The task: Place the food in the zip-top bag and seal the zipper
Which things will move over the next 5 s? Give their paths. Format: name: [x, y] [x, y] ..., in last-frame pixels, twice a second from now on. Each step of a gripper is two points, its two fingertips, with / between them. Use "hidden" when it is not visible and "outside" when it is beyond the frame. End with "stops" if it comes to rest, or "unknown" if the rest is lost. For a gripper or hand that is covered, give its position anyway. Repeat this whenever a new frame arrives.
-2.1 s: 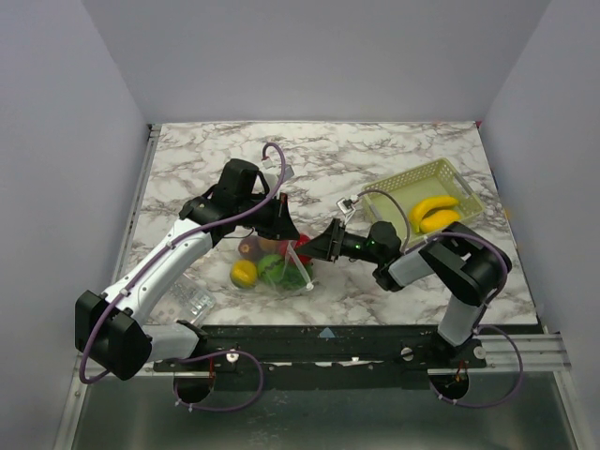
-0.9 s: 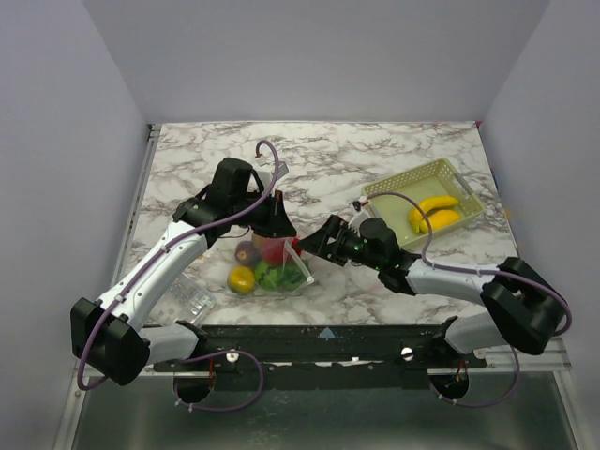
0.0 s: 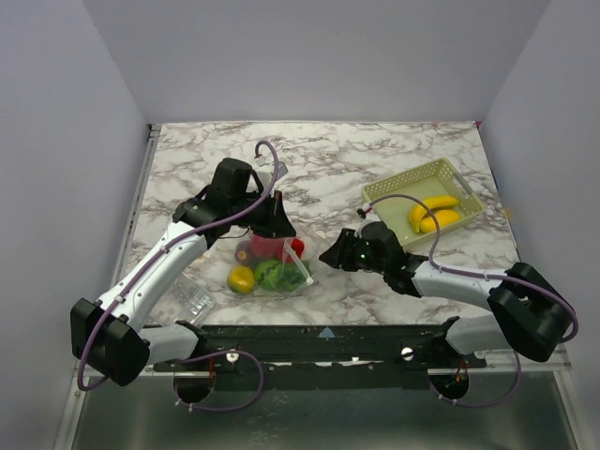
clear zip-top bag of food: [273, 264] [305, 246] [310, 257] [306, 257] [301, 256] [295, 254] [288, 251] [278, 251] stops
red bell pepper: [292, 248] [300, 231] [304, 237] [304, 237] [300, 236] [291, 238] [285, 239] [273, 237] [266, 238] [265, 237] [262, 236]
robot's left gripper: [295, 232]/[296, 232] [291, 219]/[291, 219] [285, 240]/[292, 239] [266, 214]/[287, 218] [280, 219]/[281, 219] [270, 227]/[270, 227] [261, 227]/[262, 226] [241, 223]/[242, 222] [221, 217]/[247, 216] [276, 232]/[289, 269] [305, 233]/[304, 273]
robot's right gripper: [321, 256]/[328, 257] [311, 220]/[311, 220] [309, 231]/[309, 231] [313, 228]/[313, 228] [312, 233]/[314, 232] [292, 284]/[310, 259] [292, 302]/[311, 270] [320, 267]/[320, 267] [311, 263]/[312, 263] stops

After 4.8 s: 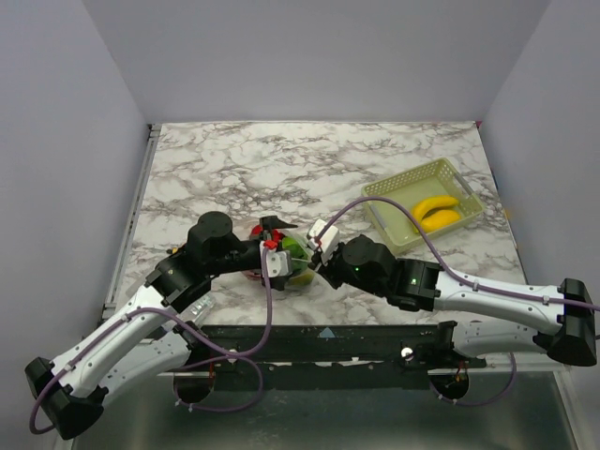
red bell pepper: [264, 236] [264, 236] [267, 236] [268, 235] [268, 235] [268, 236] [267, 239] [270, 243] stops
robot's left gripper: [297, 227]/[301, 268] [307, 246]/[306, 270] [305, 254]/[305, 254] [306, 254]/[306, 255] [306, 255]/[306, 256] [307, 256]/[307, 257] [311, 235]/[310, 275] [310, 253]/[310, 257] stops
robot's right gripper: [310, 261]/[310, 261] [308, 264]/[309, 263] [306, 273]/[316, 258] [320, 268]/[329, 258] [320, 270]/[332, 256] [312, 262]/[316, 256] [312, 262]/[312, 261] [312, 264]/[313, 263] [315, 264]/[327, 247] [320, 268]/[326, 259] [323, 263]/[323, 262]

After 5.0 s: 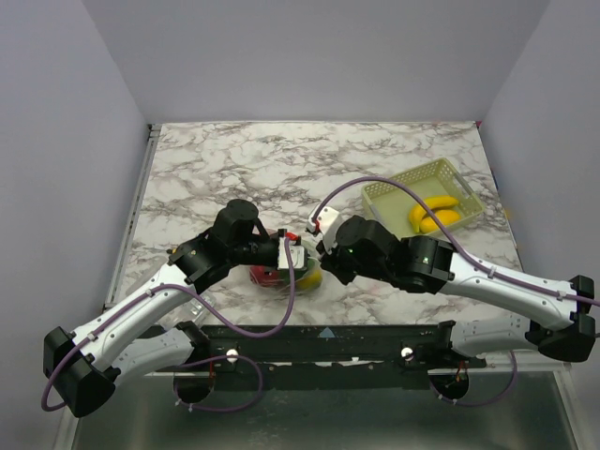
red bell pepper: [272, 247] [272, 247] [271, 247] [270, 252] [268, 256] stops
robot's left gripper: [310, 257]/[310, 258] [309, 257]/[309, 258] [307, 258]/[307, 259] [307, 263]/[307, 264] [304, 256]/[304, 267] [307, 243]/[306, 269] [303, 253]/[303, 263] [301, 257]/[301, 258] stops
robot's right gripper: [323, 262]/[323, 262] [317, 258]/[317, 258] [308, 253]/[308, 253] [307, 258]/[307, 258] [305, 255]/[305, 255] [302, 263]/[302, 263] [308, 265]/[308, 265] [305, 260]/[305, 260] [296, 260]/[300, 251] [313, 270]/[321, 258] [312, 263]/[312, 263]

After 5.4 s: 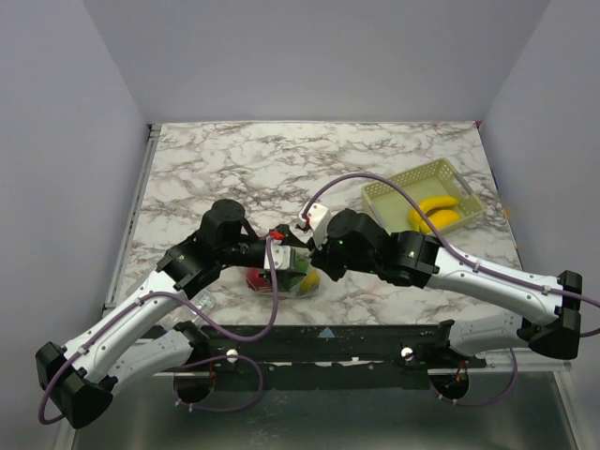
clear zip-top bag of food: [283, 269] [283, 270] [290, 270] [296, 271] [305, 270] [311, 267] [312, 267] [312, 267] [309, 267] [298, 268] [299, 274]
red bell pepper: [265, 258] [264, 258] [270, 260] [280, 262] [290, 262] [293, 255] [295, 259] [293, 261] [289, 263] [279, 268] [279, 272]
robot's left gripper: [309, 248]/[307, 273] [312, 256]/[312, 260] [310, 249]/[310, 252] [300, 248]/[300, 251] [279, 257]/[279, 258] [276, 249]/[280, 266] [287, 236]/[290, 249] [286, 235]/[288, 246] [284, 243]/[285, 245] [284, 250]/[284, 252] [280, 253]/[280, 255]
robot's right gripper: [313, 261]/[313, 261] [312, 261]/[312, 261] [324, 251]/[324, 251] [338, 242]/[338, 242] [351, 233]/[351, 233] [348, 238]/[348, 238] [345, 240]/[345, 240] [344, 240]/[344, 240] [335, 247]/[341, 242] [304, 246]/[316, 232] [313, 249]/[333, 223]

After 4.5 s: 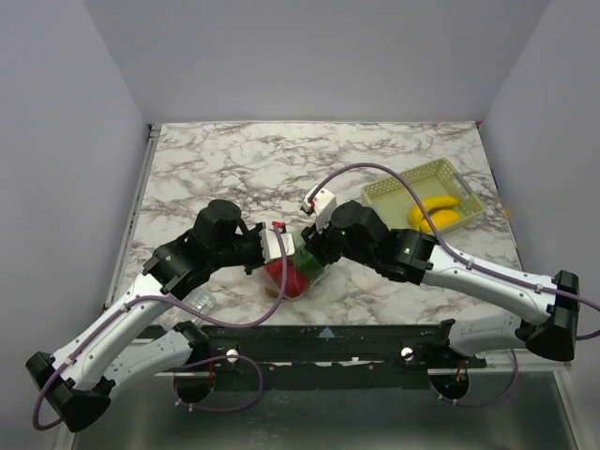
clear zip-top bag of food: [298, 268] [299, 274] [299, 280] [300, 283] [305, 279] [304, 277] [309, 271] [318, 263] [271, 240] [257, 208] [266, 192]
red bell pepper: [279, 268] [279, 272] [279, 275] [280, 275] [295, 269] [294, 267] [300, 259] [309, 248] [263, 225] [243, 194] [255, 179]
robot's left gripper: [284, 250]/[285, 252] [279, 253]/[280, 255] [282, 256]/[282, 258] [282, 255]/[283, 258] [279, 256]/[280, 258] [267, 257]/[268, 259] [254, 248]/[260, 266] [218, 217]/[244, 246] [189, 202]/[230, 228] [176, 205]/[219, 231] [181, 210]/[222, 237]
robot's right gripper: [305, 246]/[316, 233] [315, 247]/[335, 222] [287, 263]/[291, 252] [291, 258]/[291, 258] [314, 251]/[314, 251] [320, 247]/[320, 247] [323, 245]/[323, 245] [324, 243]/[324, 243] [280, 225]/[280, 225] [266, 177]/[266, 177] [296, 168]/[296, 168]

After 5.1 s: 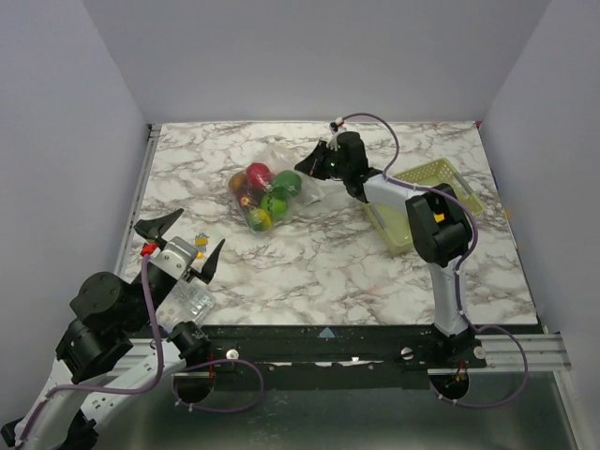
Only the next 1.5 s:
robot's left gripper: [184, 210]/[224, 237] [190, 207]/[229, 235] [181, 196]/[224, 223] [150, 190]/[201, 213]
robot's right gripper: [296, 169]/[296, 169] [316, 161]/[331, 162] [374, 169]/[403, 166] [426, 180]/[460, 174]

